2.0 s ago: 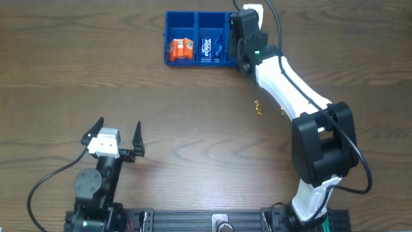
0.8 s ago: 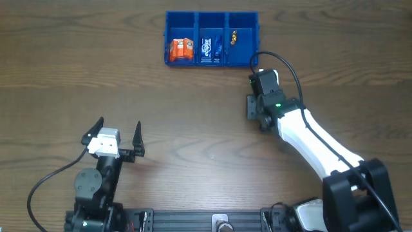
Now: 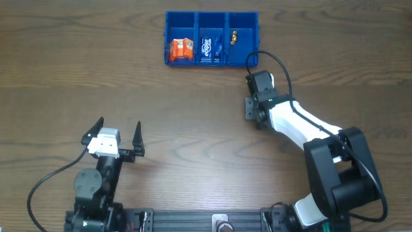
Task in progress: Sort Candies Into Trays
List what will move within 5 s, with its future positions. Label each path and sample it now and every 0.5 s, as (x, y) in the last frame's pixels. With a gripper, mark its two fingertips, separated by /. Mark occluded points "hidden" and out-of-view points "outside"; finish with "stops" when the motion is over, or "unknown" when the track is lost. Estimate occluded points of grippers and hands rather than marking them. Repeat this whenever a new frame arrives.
robot's right gripper: (253, 106)/(266, 106) (257, 106)/(262, 106) (257, 101)/(261, 101) (250, 22)/(255, 22) (242, 32)/(251, 32) (241, 33)/(260, 33) (274, 83)/(295, 84) (277, 106)/(294, 108) (280, 105)/(295, 109) stops

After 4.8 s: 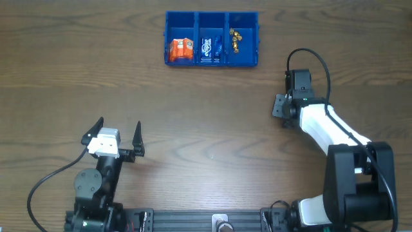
gold wrapped candy: hidden hidden (272, 18) (259, 20) (249, 20) hidden hidden (246, 45) stops
robot's right gripper: (281, 105)/(293, 108) (283, 107)/(288, 108) (270, 75)/(275, 75) (253, 18)/(258, 18) (247, 24)/(252, 24) (231, 25)/(256, 26) (297, 30)/(341, 32) (289, 108)/(325, 109) (287, 114)/(323, 114) (289, 116)/(325, 118) (289, 116)/(324, 118)

